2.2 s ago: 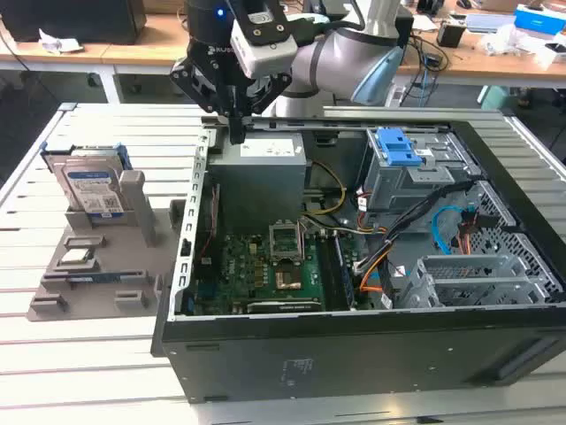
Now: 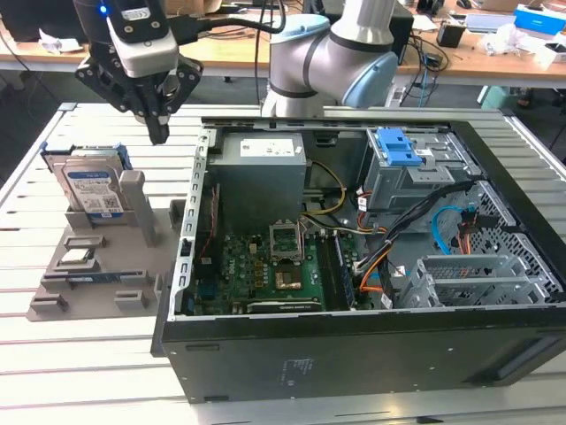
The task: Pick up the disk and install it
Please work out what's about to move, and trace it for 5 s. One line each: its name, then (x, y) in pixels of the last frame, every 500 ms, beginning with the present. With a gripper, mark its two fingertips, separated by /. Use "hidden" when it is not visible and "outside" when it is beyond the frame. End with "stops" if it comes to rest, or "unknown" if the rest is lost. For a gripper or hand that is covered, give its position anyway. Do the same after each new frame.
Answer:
black two-finger gripper: (156, 143)/(163, 143) (137, 143)/(144, 143) (119, 143)/(126, 143) (100, 143)/(107, 143) (80, 143)/(87, 143) (62, 143)/(69, 143) (44, 143)/(51, 143) (31, 141)/(37, 140) (23, 137)/(29, 136) stops

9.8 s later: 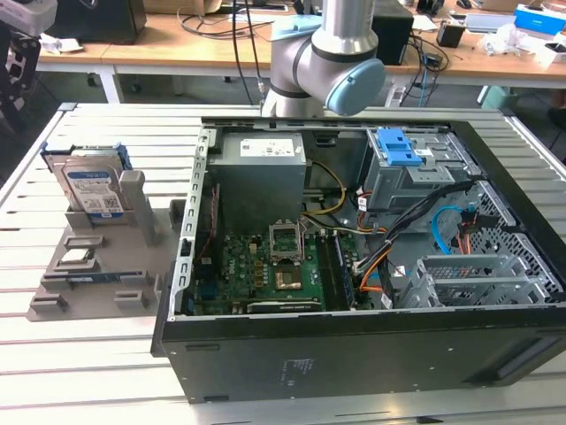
black two-finger gripper: (19, 132)/(23, 129) (18, 132)/(22, 129) (17, 132)/(21, 128) (17, 132)/(20, 128) (16, 132)/(19, 128) (14, 133)/(18, 127) (12, 136)/(20, 120) (10, 137)/(23, 115) (10, 135)/(26, 110) (13, 134)/(30, 109) (16, 133)/(34, 108)

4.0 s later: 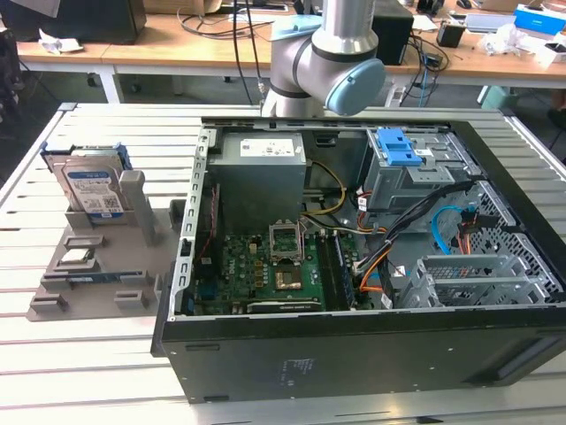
black two-finger gripper: (10, 135)/(26, 110) (13, 134)/(30, 109) (16, 133)/(34, 108) (19, 131)/(38, 107) (22, 130)/(42, 106) (27, 133)/(46, 109) (32, 139)/(50, 116) (34, 143)/(53, 120) (37, 146)/(55, 122) (40, 151)/(58, 126) (43, 155)/(60, 130)

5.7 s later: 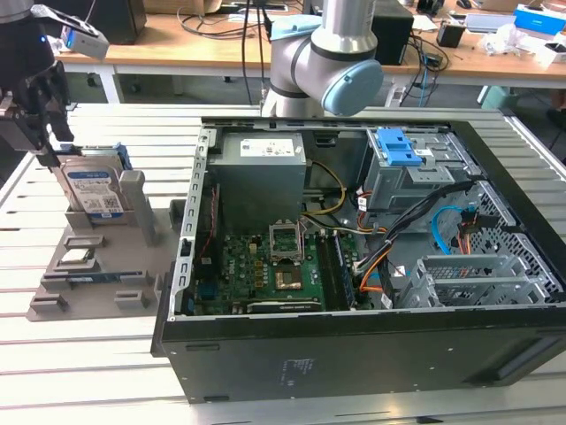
black two-finger gripper: (50, 166)/(66, 141) (55, 166)/(71, 141) (61, 169)/(75, 144) (68, 174)/(80, 150) (73, 180)/(84, 156) (79, 186)/(88, 162) (80, 186)/(88, 163) (82, 184)/(87, 166) stops

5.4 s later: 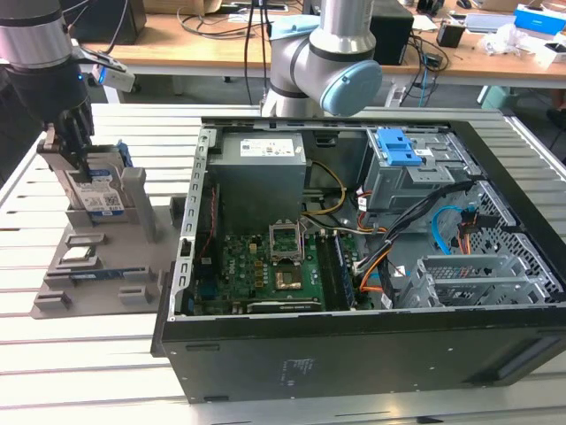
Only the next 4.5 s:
hard disk in blue caddy: (93, 180) (90, 175) (89, 172) (87, 168) (86, 164) (84, 161) (82, 157) (80, 153) (78, 149) (70, 129)
black two-finger gripper: (83, 182)/(87, 170) (81, 177)/(84, 165) (78, 173)/(82, 161) (76, 169)/(80, 157) (74, 165)/(78, 152) (72, 160)/(76, 148) (70, 156)/(74, 144) (68, 152)/(72, 140) (66, 148)/(70, 135) (58, 127)/(61, 115)

